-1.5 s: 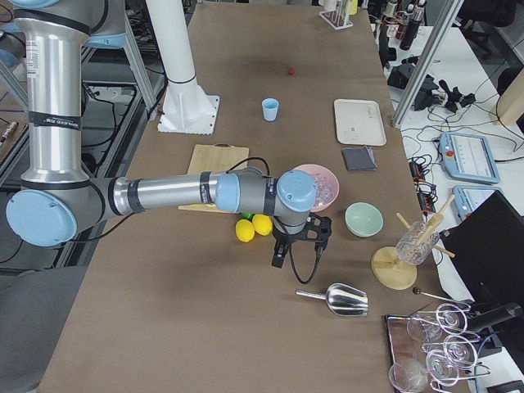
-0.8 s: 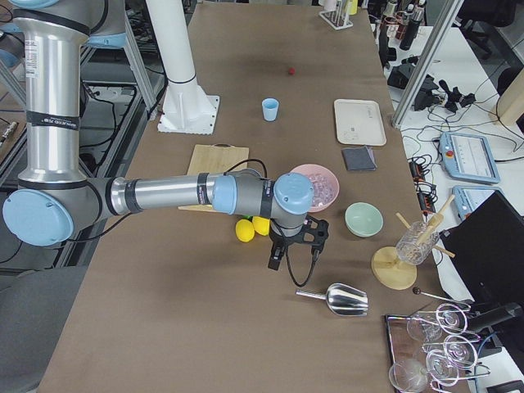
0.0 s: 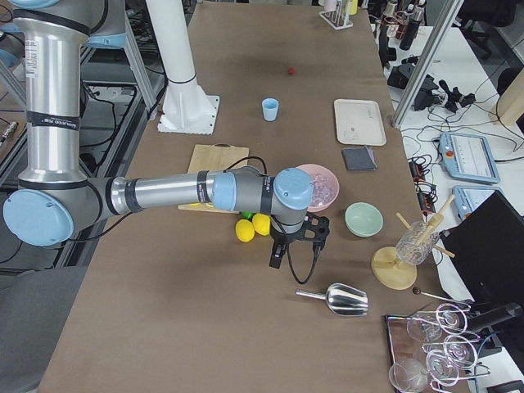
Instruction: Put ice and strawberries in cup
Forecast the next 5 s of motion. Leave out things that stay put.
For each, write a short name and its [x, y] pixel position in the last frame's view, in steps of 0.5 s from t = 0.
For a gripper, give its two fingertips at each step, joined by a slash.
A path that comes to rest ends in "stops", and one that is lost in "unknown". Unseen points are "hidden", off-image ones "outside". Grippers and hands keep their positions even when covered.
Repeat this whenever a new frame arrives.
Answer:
robot's right gripper: [284, 235]/[276, 262] [285, 235]/[277, 262] [284, 234]/[277, 262] [284, 234]/[277, 261] [284, 233]/[277, 261] [284, 234]/[277, 262] [290, 229]/[284, 256] [314, 188]/[313, 213] [313, 167]/[315, 188] [300, 165]/[301, 182] [296, 171]/[299, 185]

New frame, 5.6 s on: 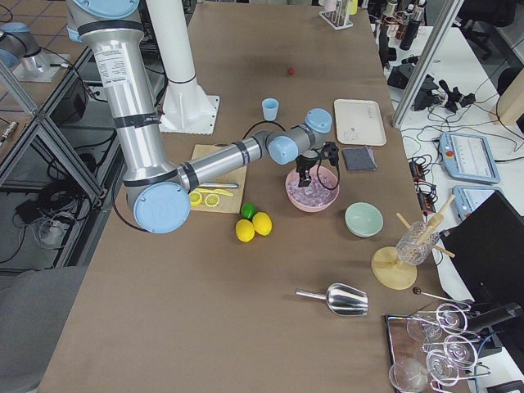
clear ice cube: [300, 189] [300, 189] [300, 189] [300, 188] [306, 177] [312, 144] [307, 113] [287, 107] [268, 101] hidden hidden
robot's right gripper: [298, 172]/[300, 186] [296, 175]/[298, 188] [295, 176]/[297, 189] [295, 181]/[296, 186] [301, 171]/[302, 175] [314, 126]/[315, 130] [296, 92]/[296, 97] [272, 97]/[272, 101] [268, 96]/[268, 100] [272, 84]/[272, 99] [296, 86]/[296, 104]

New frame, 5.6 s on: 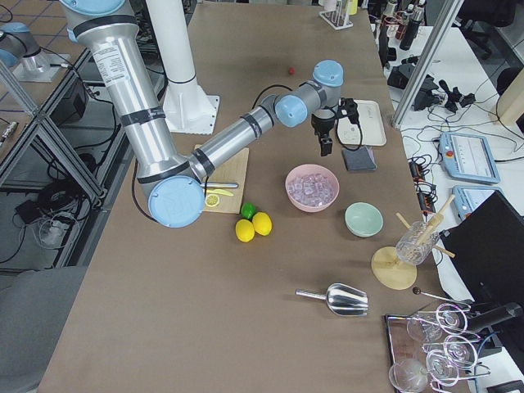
robot's right gripper: [317, 136]/[323, 155] [314, 164]/[320, 183] [309, 180]/[314, 193] [309, 175]/[314, 187] [308, 175]/[313, 188] [307, 176]/[313, 192] [305, 177]/[311, 192] [304, 178]/[309, 193] [303, 180]/[308, 194] [304, 182]/[308, 191] [309, 176]/[312, 185]

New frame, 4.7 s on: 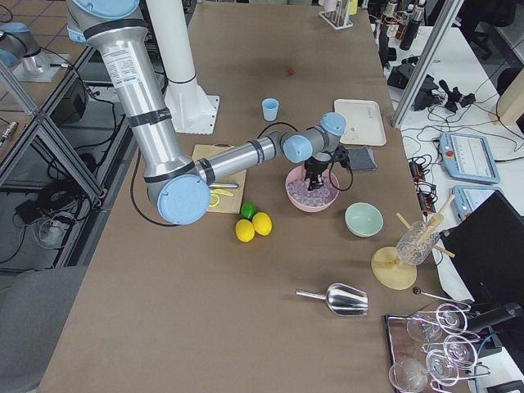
robot's left gripper: outside outside outside outside/[321, 0] outside/[322, 1] outside/[323, 1] outside/[323, 2] outside/[330, 4] [339, 17]/[337, 25] [319, 47]/[318, 55] [298, 61]/[296, 69]
robot's right gripper: [306, 181]/[309, 189] [310, 166]/[313, 175] [310, 110]/[312, 119] [282, 86]/[282, 94] [268, 94]/[267, 101] [271, 95]/[271, 102] [271, 91]/[269, 104] [277, 78]/[275, 94] [298, 78]/[296, 95] [316, 103]/[316, 122] [321, 111]/[322, 130]

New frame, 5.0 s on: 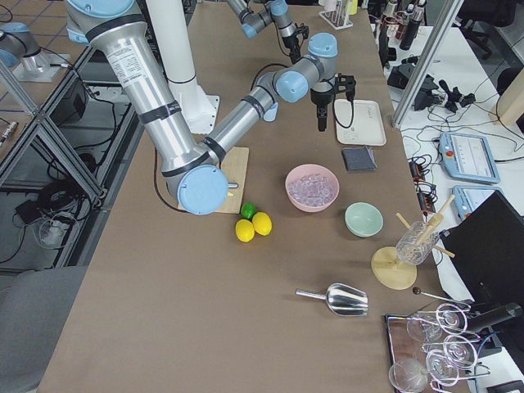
robot's left gripper: [298, 61]/[296, 69] [293, 63]/[291, 72] [290, 68]/[288, 74] [291, 70]/[290, 73] [295, 65]/[294, 67] [303, 67]/[302, 69] [283, 85]/[283, 87] [267, 94]/[266, 96] [266, 95]/[266, 97] [273, 86]/[274, 92] [297, 69]/[294, 77]
robot's right gripper: [321, 111]/[322, 130] [321, 112]/[322, 131] [321, 112]/[322, 131] [321, 112]/[322, 131] [321, 111]/[321, 130] [320, 112]/[321, 131] [321, 114]/[321, 133] [320, 117]/[321, 136] [320, 117]/[321, 136] [320, 117]/[321, 136] [323, 122]/[324, 141]

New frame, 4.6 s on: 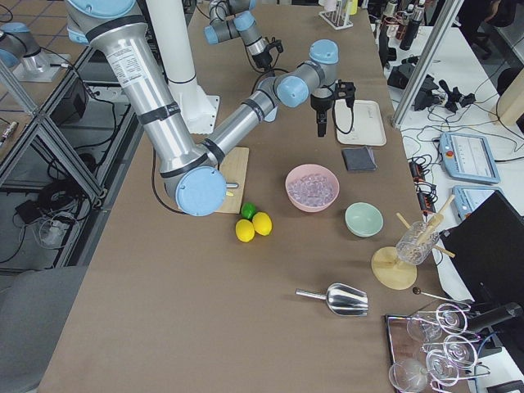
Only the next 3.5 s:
robot's left gripper: [276, 84]/[277, 91] [302, 65]/[299, 73] [328, 25]/[324, 34] outside outside stops
robot's right gripper: [320, 117]/[321, 136] [324, 125]/[326, 144] [336, 173]/[343, 194] [327, 232]/[333, 260] [319, 243]/[321, 272] [313, 245]/[314, 275] stops

